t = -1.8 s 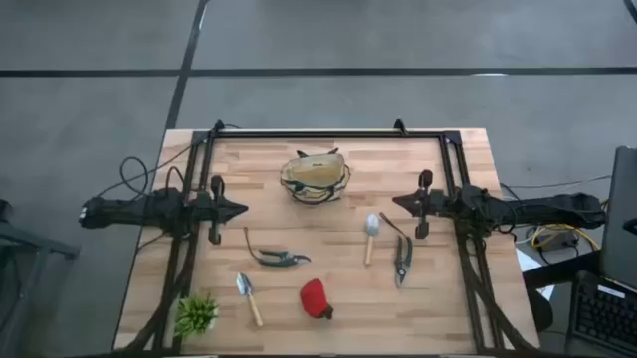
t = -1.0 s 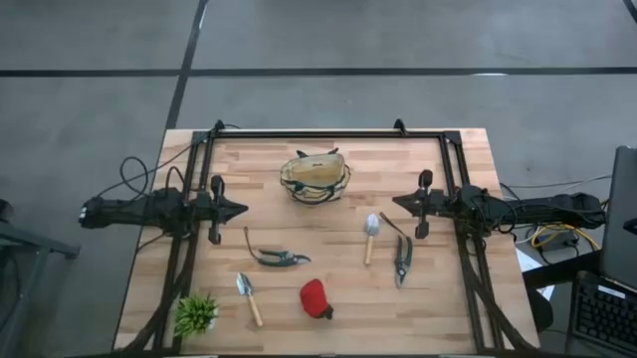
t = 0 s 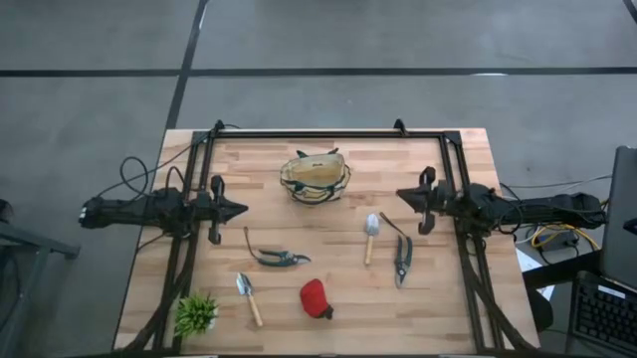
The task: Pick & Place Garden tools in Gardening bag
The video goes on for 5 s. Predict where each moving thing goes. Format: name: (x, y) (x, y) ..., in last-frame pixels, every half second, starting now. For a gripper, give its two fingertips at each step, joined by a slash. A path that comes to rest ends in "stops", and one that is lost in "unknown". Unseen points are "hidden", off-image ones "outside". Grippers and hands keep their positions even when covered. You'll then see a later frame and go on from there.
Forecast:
red gardening gloves: (316, 299) (316, 299) (316, 299) (316, 299) (316, 299) (316, 299) (316, 299) (318, 301) (318, 302) (318, 287) (315, 238)
robot's right gripper: (395, 192)/(395, 192) (393, 199)/(393, 199) (386, 208)/(386, 208) (374, 217)/(374, 212) (344, 253)/(341, 243) (320, 279)/(316, 268) (314, 296)/(308, 287) (312, 300)/(307, 292) (312, 297)/(311, 295) (311, 286)/(311, 286) (310, 238)/(310, 238)

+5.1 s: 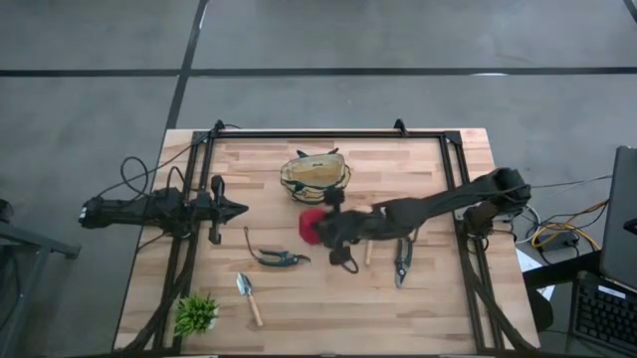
red gardening gloves: (315, 227) (317, 182) (316, 164) (315, 162) (319, 181) (321, 186) stops
robot's right gripper: (311, 224)/(311, 224) (314, 172)/(314, 172) (312, 153)/(312, 153) (311, 157)/(311, 156) (312, 162)/(314, 155) (343, 202)/(343, 193) (369, 218)/(369, 209) (385, 219)/(388, 210) (388, 222)/(391, 214) stops

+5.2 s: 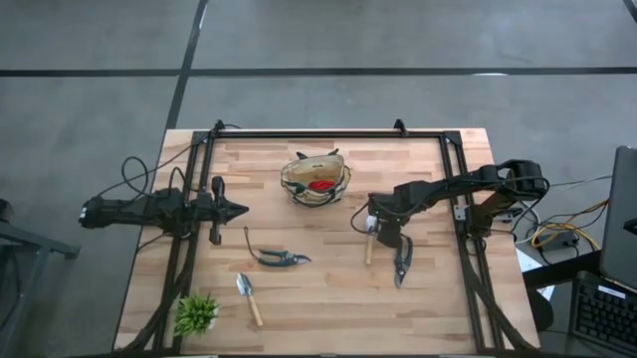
green pruning shears: (402, 258) (402, 258) (402, 258) (402, 258) (402, 258) (397, 249) (390, 238) (381, 222) (363, 191) (354, 175) (346, 161)
robot's right gripper: (387, 229)/(390, 222) (386, 230)/(389, 222) (383, 228)/(385, 222) (383, 228)/(386, 223) (384, 225)/(384, 224) (378, 218)/(378, 217) (375, 200)/(375, 200) (372, 186)/(372, 186) (362, 169)/(362, 169) (351, 143)/(351, 143) (344, 132)/(344, 132)

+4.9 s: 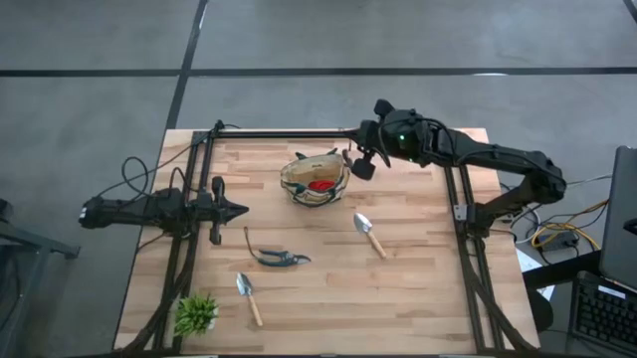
green pruning shears: (347, 161) (342, 158) (343, 159) (347, 163) (351, 167) (352, 167) (349, 168) (347, 173) (344, 180) stops
robot's right gripper: (346, 134)/(346, 134) (341, 130)/(341, 130) (341, 130)/(341, 130) (350, 137)/(350, 137) (366, 138)/(366, 138) (371, 141)/(371, 141) (354, 145)/(354, 145) (338, 157)/(338, 157) (334, 180)/(334, 180) (337, 165)/(337, 165) (340, 169)/(342, 164)

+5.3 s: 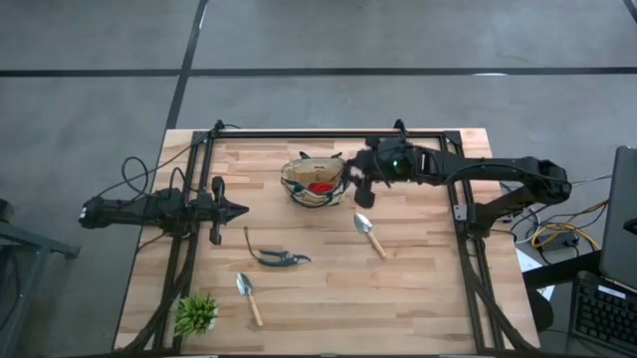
robot's right gripper: (339, 177)/(341, 167) (325, 193)/(326, 184) (306, 193)/(307, 183) (308, 185)/(309, 176) (312, 189)/(313, 179) (312, 190)/(313, 182) (312, 195)/(312, 186) (315, 197)/(315, 190) (324, 197)/(324, 197) (330, 197)/(330, 196) (328, 199)/(328, 193)

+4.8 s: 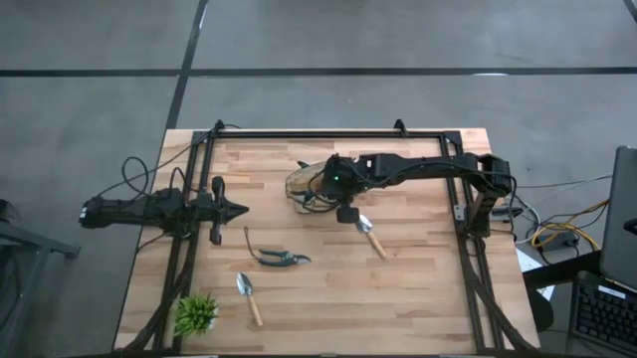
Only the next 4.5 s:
robot's left gripper: (249, 211)/(249, 211) (249, 211)/(249, 211) (249, 211)/(249, 212) (249, 211)/(249, 211) (248, 208)/(248, 209) (243, 199)/(243, 200) (256, 217)/(257, 222) (251, 246)/(250, 250) (249, 251)/(248, 253) (258, 254)/(258, 256)
robot's right gripper: (330, 198)/(330, 196) (326, 196)/(326, 184) (337, 203)/(335, 190) (356, 203)/(356, 202) (375, 204)/(375, 204) (384, 204)/(384, 204) (382, 199)/(382, 199) (382, 199)/(382, 199) (378, 200)/(378, 200) (374, 201)/(374, 201)

